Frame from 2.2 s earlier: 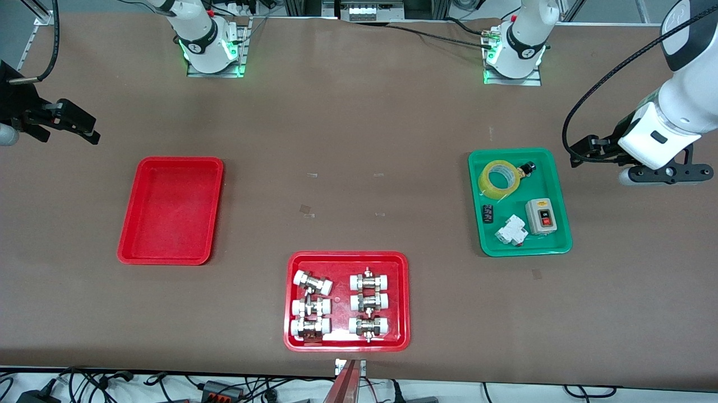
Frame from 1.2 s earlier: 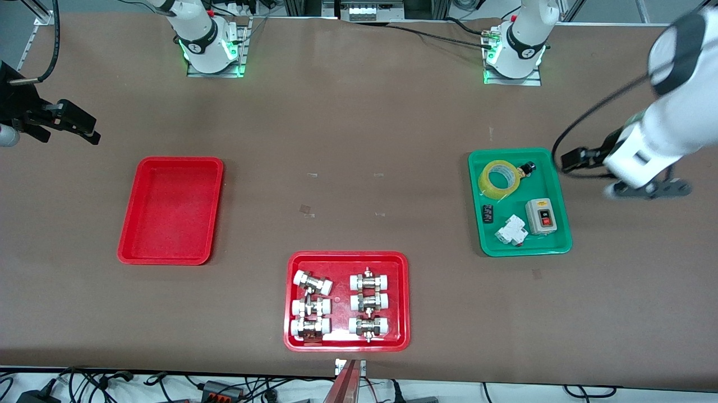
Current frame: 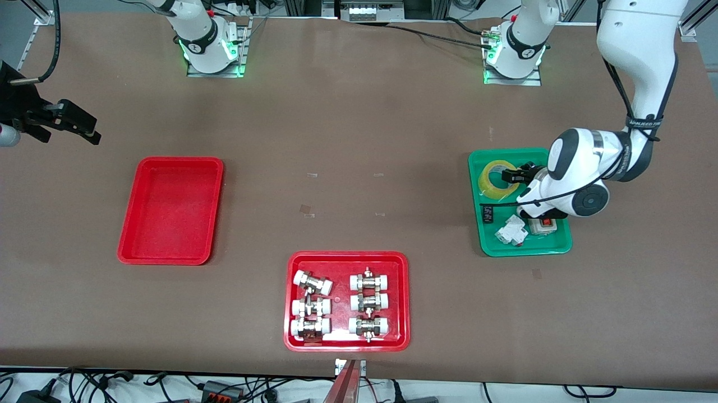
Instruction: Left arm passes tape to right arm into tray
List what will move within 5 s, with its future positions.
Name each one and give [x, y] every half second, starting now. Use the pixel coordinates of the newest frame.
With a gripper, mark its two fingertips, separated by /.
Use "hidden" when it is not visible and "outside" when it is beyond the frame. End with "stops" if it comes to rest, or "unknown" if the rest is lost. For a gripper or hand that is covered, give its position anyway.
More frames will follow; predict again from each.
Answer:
yellow tape roll: [499, 179] [499, 179] [494, 183] [489, 187] [463, 193] [381, 203] [336, 203] [315, 205] [296, 208] [282, 210] [282, 211]
robot's left gripper: [506, 173]/[536, 173] [497, 170]/[525, 170] [508, 170]/[517, 170] [524, 176]/[532, 176] [487, 184]/[495, 185] [395, 192]/[402, 189] [342, 190]/[347, 184] [310, 198]/[313, 191] [293, 199]/[296, 193] stops
robot's right gripper: [50, 138]/[96, 141] [50, 138]/[96, 141] [50, 138]/[96, 141] [50, 138]/[96, 141] [52, 138]/[98, 140] [51, 136]/[98, 139] [88, 139]/[129, 136] [165, 157]/[189, 144] [217, 198]/[234, 186] [251, 214]/[270, 202] [266, 217]/[278, 210]

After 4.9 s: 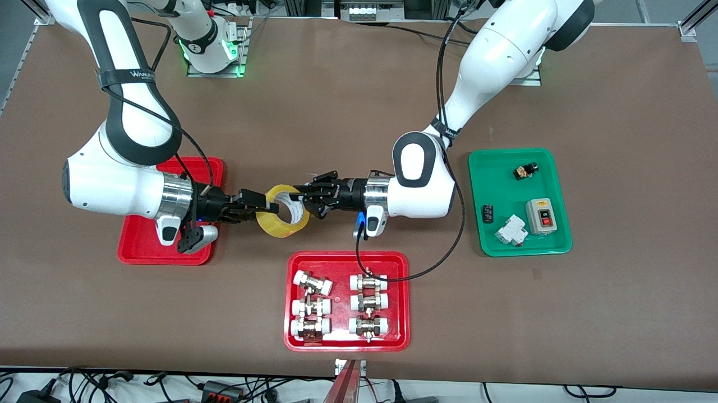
yellow tape roll: [282, 210] [282, 213] [269, 218] [240, 213] [210, 208] [185, 205] [178, 209] [170, 214] stops
robot's left gripper: [289, 196]/[292, 190] [291, 204]/[295, 193] [345, 246]/[355, 217] [426, 236]/[451, 216] [486, 226]/[523, 217] [545, 221]/[585, 209] [563, 197]/[609, 190] [551, 175]/[596, 170] [558, 168]/[605, 171] [564, 165]/[610, 167] [555, 163]/[599, 163]
robot's right gripper: [262, 218]/[278, 209] [265, 219]/[277, 212] [252, 223]/[263, 218] [196, 222]/[203, 216] [170, 215]/[175, 207] [173, 210]/[178, 201] [151, 218]/[166, 199] [138, 227]/[157, 205] [106, 209]/[140, 191] [71, 150]/[116, 143] [60, 135]/[105, 140]

